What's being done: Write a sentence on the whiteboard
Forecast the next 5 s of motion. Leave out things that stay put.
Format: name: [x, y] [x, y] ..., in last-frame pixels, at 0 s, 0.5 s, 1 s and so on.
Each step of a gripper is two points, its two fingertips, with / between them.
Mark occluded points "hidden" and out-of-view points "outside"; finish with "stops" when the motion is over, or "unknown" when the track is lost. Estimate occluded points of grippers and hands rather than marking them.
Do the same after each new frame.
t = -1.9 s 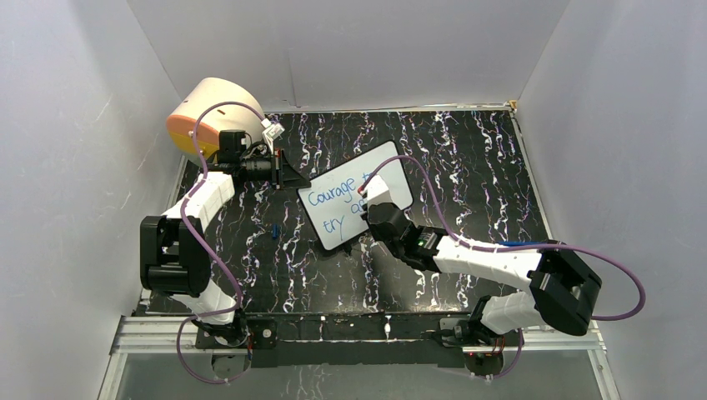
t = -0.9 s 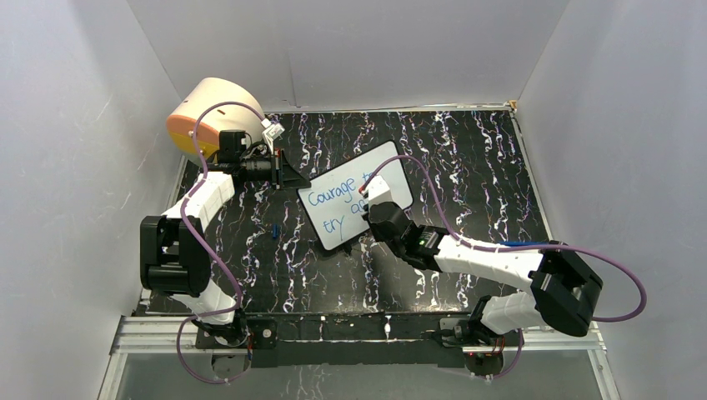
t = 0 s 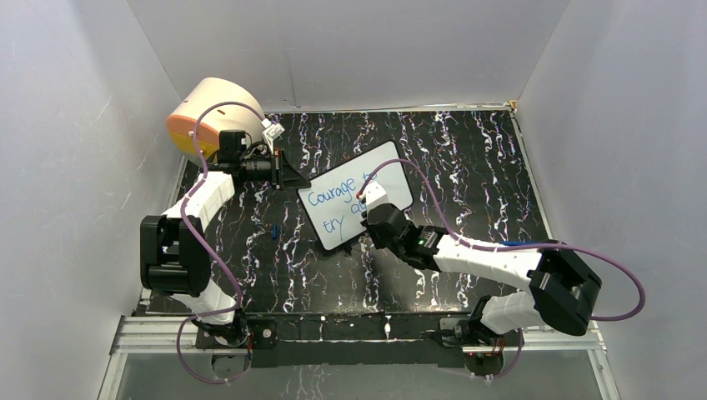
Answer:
white marker pen: [365, 220] [373, 212] stops
robot's right gripper: [371, 227]/[374, 225] [375, 210]/[377, 209] [377, 210]/[379, 209] [377, 209]/[379, 208] [376, 207]/[378, 206] [375, 208]/[377, 207] [375, 212]/[377, 211] stops

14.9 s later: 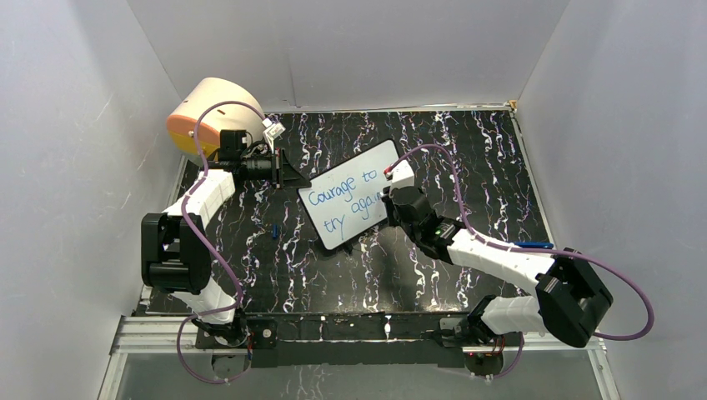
white marker pen: [388, 199] [389, 199] [393, 203] [395, 202] [399, 201] [412, 200] [425, 203] [433, 205] stops
robot's left gripper: [311, 184]/[311, 184] [311, 184]/[311, 184] [311, 184]/[311, 184] [311, 184]/[311, 184] [311, 184]/[311, 184] [308, 181]/[311, 182] [275, 164]/[298, 166] [251, 192]/[279, 187] [257, 226]/[276, 217] [267, 228]/[275, 226] [272, 230]/[276, 229]
robot's right gripper: [387, 202]/[390, 201] [388, 202]/[390, 201] [391, 209]/[394, 208] [395, 205]/[398, 204] [393, 203]/[396, 203] [407, 197]/[410, 197] [424, 204]/[427, 204] [431, 206]/[434, 206] stops

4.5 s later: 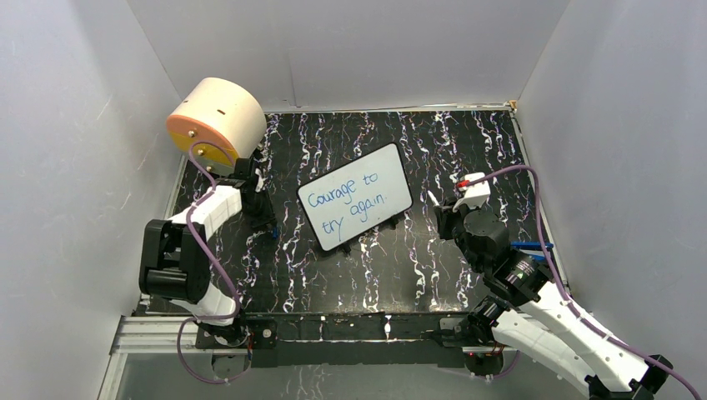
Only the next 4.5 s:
white marker pen: [437, 206] [437, 206] [437, 206] [434, 206] [428, 209] [420, 213] [420, 214] [420, 215] [415, 215] [409, 213]
robot's left gripper: [268, 228]/[275, 226] [272, 230]/[276, 229] [273, 231]/[276, 230] [273, 234]/[276, 233] [273, 233]/[275, 232] [273, 233]/[276, 232] [270, 237]/[279, 235] [271, 238]/[276, 236] [271, 238]/[274, 237] [269, 210]/[272, 209]
robot's right gripper: [437, 206]/[439, 206] [437, 206]/[440, 206] [437, 206]/[440, 206] [433, 207]/[436, 206] [427, 209]/[430, 209] [418, 213]/[421, 212] [417, 215]/[420, 214] [418, 214]/[420, 213] [413, 215]/[416, 214] [404, 212]/[407, 211]

